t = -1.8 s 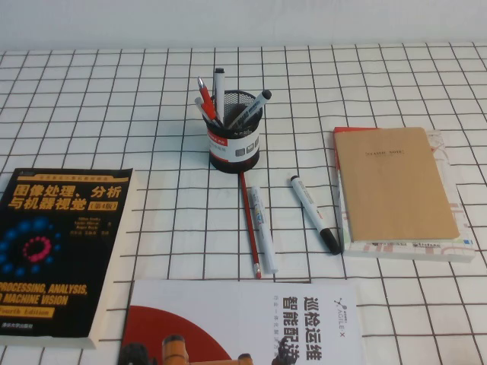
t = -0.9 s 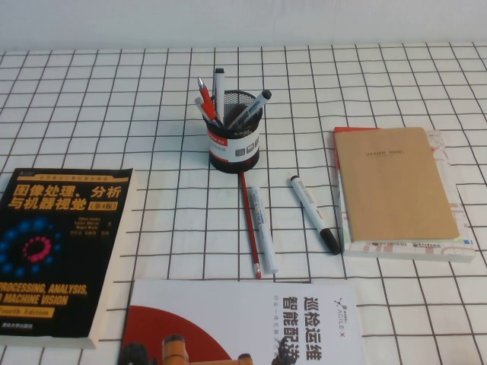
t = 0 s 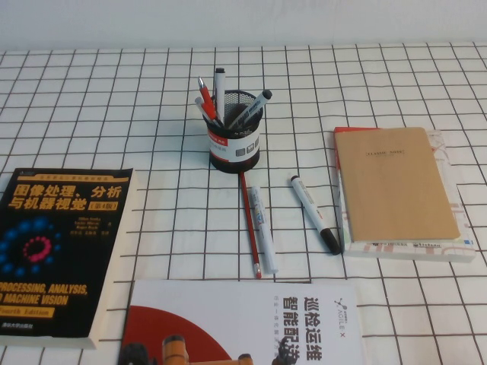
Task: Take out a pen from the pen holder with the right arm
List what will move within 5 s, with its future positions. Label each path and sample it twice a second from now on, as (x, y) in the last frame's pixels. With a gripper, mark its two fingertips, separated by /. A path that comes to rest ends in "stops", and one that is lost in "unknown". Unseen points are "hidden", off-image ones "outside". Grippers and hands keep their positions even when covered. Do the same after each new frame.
white marker with black cap: (243, 119) (243, 119) (243, 119) (243, 119) (243, 119) (243, 119) (243, 119) (243, 119) (240, 118) (239, 117) (232, 93)
right gripper: outside outside (403, 201)/(402, 172) (331, 180)/(341, 145) (263, 152)/(277, 111) (241, 136)/(254, 96) (234, 128)/(248, 91) (232, 125)/(245, 90) (241, 114)/(250, 93) (243, 110)/(252, 93) (240, 78)/(248, 61)

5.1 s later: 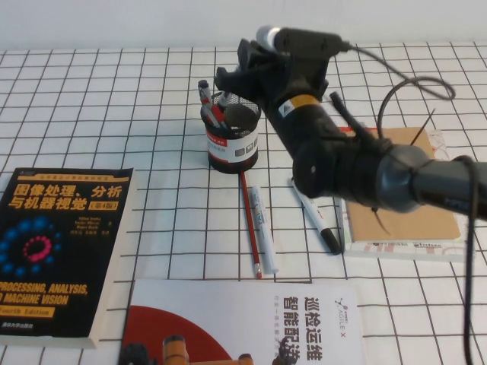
white marker with black cap: (231, 87) (234, 52) (293, 195) (288, 224) (283, 229) (280, 228) (272, 229) stops
white marker with black cap: (214, 118) (244, 117) stops
right gripper: (239, 70)/(247, 52) (231, 32)/(243, 23) (277, 146)/(294, 143) (269, 179)/(285, 175) (264, 191)/(280, 188) (261, 195)/(278, 192) (264, 185)/(286, 183) (326, 184)/(349, 179) (454, 270)/(478, 265) outside outside

